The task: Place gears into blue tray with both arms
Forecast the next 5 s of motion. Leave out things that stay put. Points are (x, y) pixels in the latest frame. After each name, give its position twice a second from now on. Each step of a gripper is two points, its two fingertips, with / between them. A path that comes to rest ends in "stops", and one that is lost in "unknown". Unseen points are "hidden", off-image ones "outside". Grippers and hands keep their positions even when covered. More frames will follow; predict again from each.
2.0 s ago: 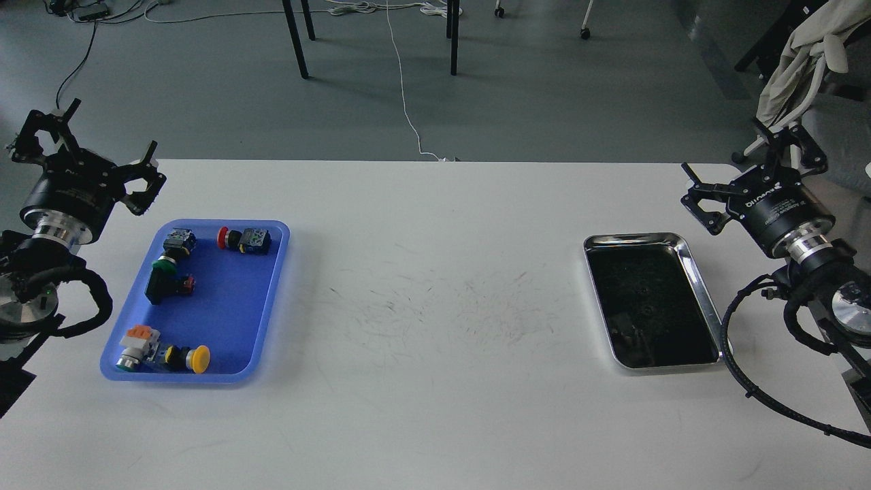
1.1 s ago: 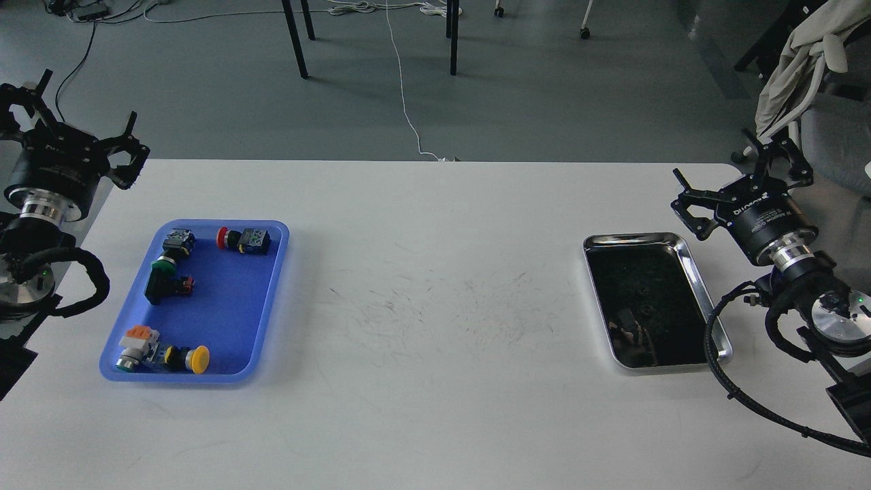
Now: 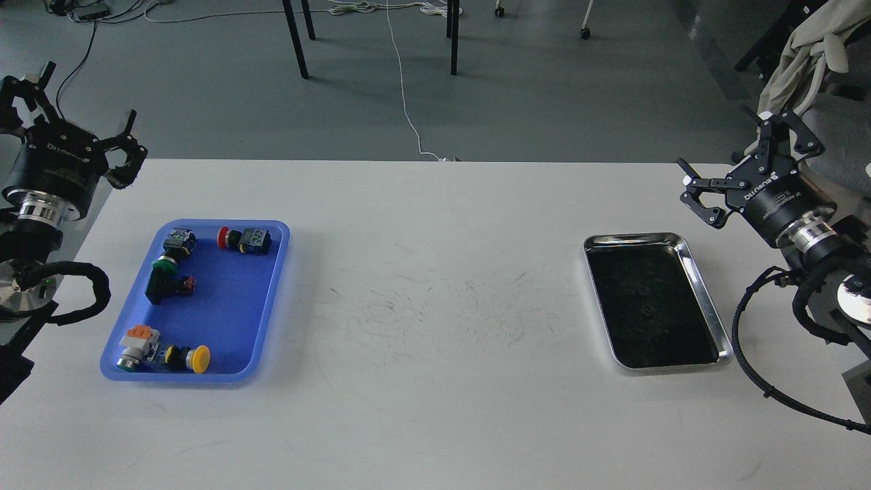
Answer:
small black gear: (636, 287) (636, 287) (636, 287) (636, 287) (636, 287) (636, 287) (636, 287) (619, 252) (506, 237) (395, 231) (395, 248)
robot's right gripper: (741, 106)/(684, 156) (691, 115)/(695, 172) (653, 223)/(700, 241) (623, 270)/(671, 276) (613, 282)/(658, 282) (624, 293)/(647, 293) (643, 293)/(644, 293) (627, 256)/(628, 256) (536, 202)/(537, 202) (394, 232)/(395, 232) (398, 246)/(399, 246)

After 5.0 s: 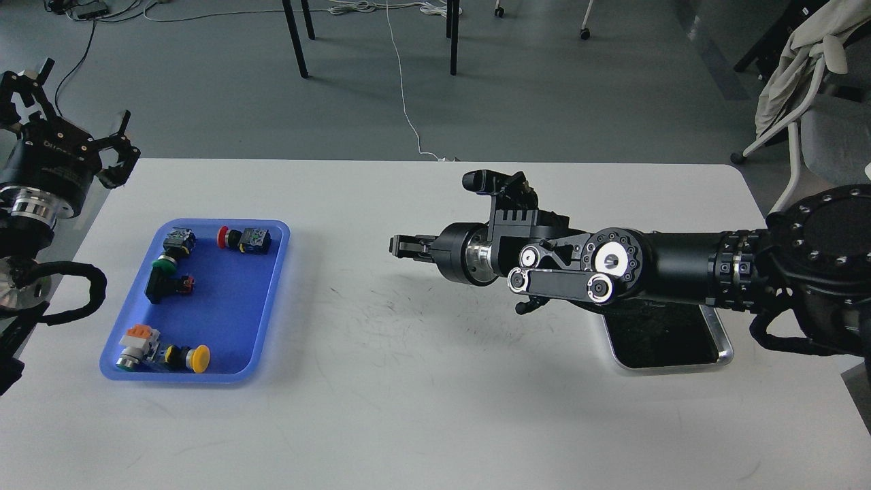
small black gear: (395, 246) (397, 290) (400, 314) (407, 324) stops
robot's left gripper: (48, 67)/(119, 112) (45, 67)/(117, 112) (43, 67)/(116, 111) (45, 68)/(117, 112) (43, 61)/(113, 109) (163, 28)/(202, 89) (364, 213)/(336, 219) (404, 313)/(370, 278) (407, 326)/(373, 296) (417, 333)/(389, 308) (410, 328)/(396, 316)
robot's right gripper: (399, 245)/(400, 245) (396, 292)/(398, 292) (389, 313)/(421, 317) (381, 292)/(425, 299) (384, 144)/(422, 173) (696, 28)/(662, 91) (810, 136)/(746, 177) (790, 152)/(729, 192) stops

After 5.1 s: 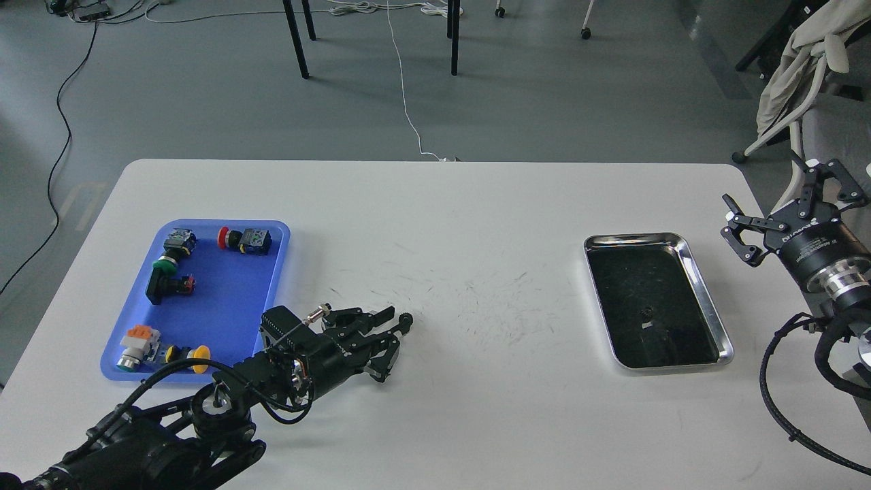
small black gear: (406, 320) (408, 317) (408, 317) (408, 317) (408, 317) (408, 317) (369, 296) (261, 249) (217, 262) (222, 275) (220, 282)
robot's left gripper: (407, 325)/(399, 319) (401, 326)/(398, 323) (419, 333)/(382, 303) (422, 336)/(388, 308) (426, 327)/(402, 308) (412, 319)/(409, 317) (394, 293)/(391, 291) (256, 244)/(253, 242) (219, 260)/(214, 258) (239, 281)/(203, 269) (247, 216)/(201, 210)

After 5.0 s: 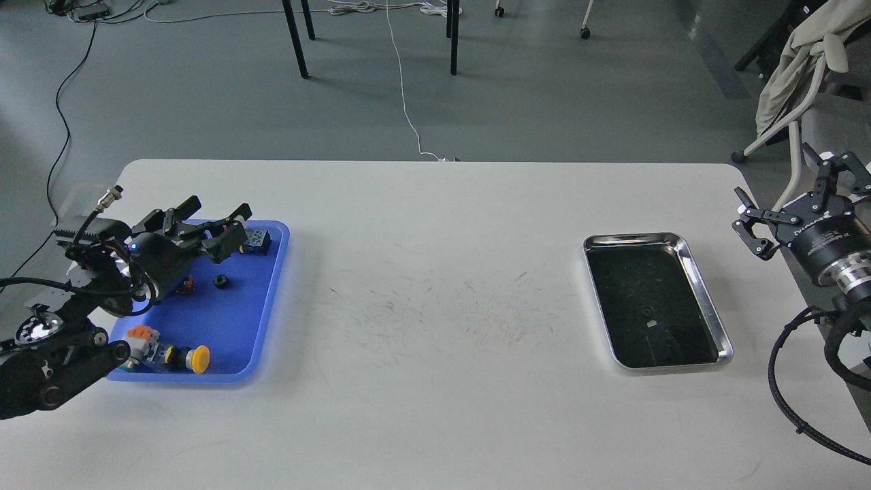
robot's left gripper: (247, 212)/(201, 206) (253, 50)/(226, 84) (235, 22)/(246, 81) (268, 84)/(278, 139) (269, 90)/(280, 144) (270, 94)/(280, 147) stops
robot's right gripper: (804, 145)/(742, 185) (785, 92)/(734, 148) (693, 102)/(711, 147) (653, 243)/(701, 248) (638, 307)/(686, 307) (639, 316)/(681, 313) (640, 312)/(663, 309) (648, 310)/(657, 309) (649, 288)/(649, 288) (619, 254)/(668, 248) (629, 297)/(677, 293)

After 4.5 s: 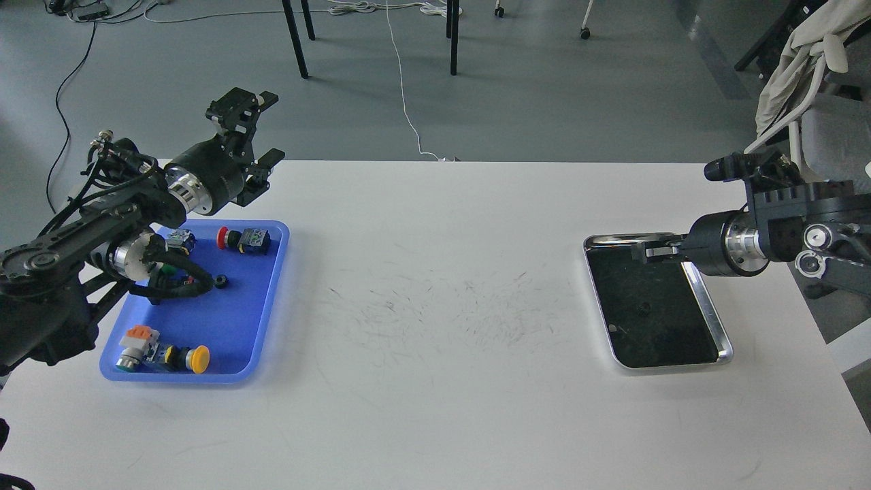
small black gear: (640, 313) hidden hidden (631, 314) (616, 285) (577, 220) (445, 243) (373, 293) (386, 330) (392, 322) (381, 328)
robot's left gripper: (268, 98)/(277, 150) (268, 99)/(276, 151) (267, 99)/(274, 151) (269, 99)/(275, 151) (267, 99)/(273, 150) (268, 99)/(274, 150) (264, 90)/(270, 142) (258, 85)/(266, 138) (256, 83)/(264, 135) (248, 80)/(256, 133) (239, 81)/(247, 133)
robot's right gripper: (619, 253)/(668, 247) (628, 296)/(676, 292) (621, 309)/(661, 304) (628, 311)/(643, 309) (636, 309)/(636, 308) (600, 222)/(601, 222) (434, 259)/(435, 258) (387, 281)/(388, 280) (386, 341)/(391, 341) (388, 321)/(418, 320) (356, 238)/(401, 249)

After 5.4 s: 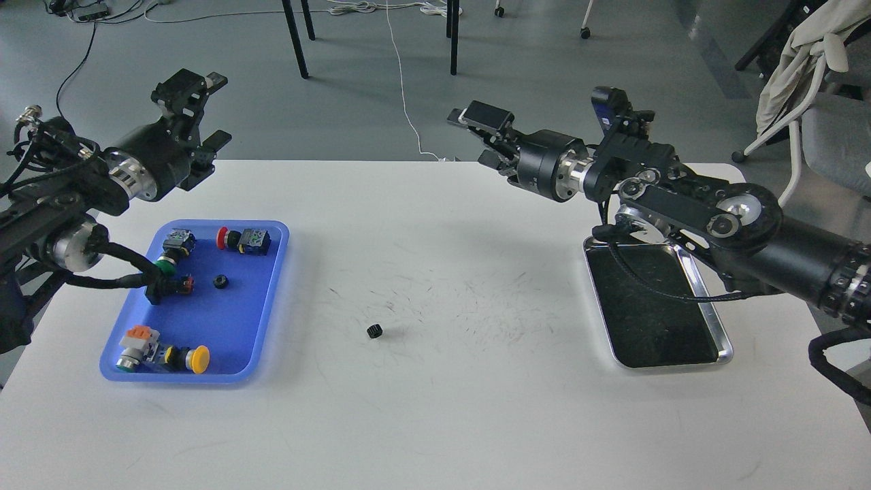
small black gear: (374, 331) (383, 327) (390, 323) (385, 326) (384, 327) (382, 325) (328, 311) (228, 282) (235, 297) (242, 313) (245, 318)
robot's left gripper: (217, 79)/(224, 133) (223, 93)/(213, 139) (371, 252)/(332, 235) (398, 314)/(362, 277) (404, 335)/(373, 306) (384, 327)/(382, 326) (356, 296)/(354, 294) (226, 288)/(223, 287) (226, 309)/(215, 308) (235, 304)/(204, 304) (235, 231)/(195, 240)
robot's right gripper: (451, 118)/(477, 156) (747, 84)/(695, 138) (802, 150)/(738, 192) (801, 154)/(738, 196) (814, 149)/(749, 192) (814, 147)/(749, 191) (814, 144)/(749, 188) (811, 144)/(747, 188) (809, 144)/(745, 189) (809, 144)/(746, 189) (814, 135)/(749, 180)

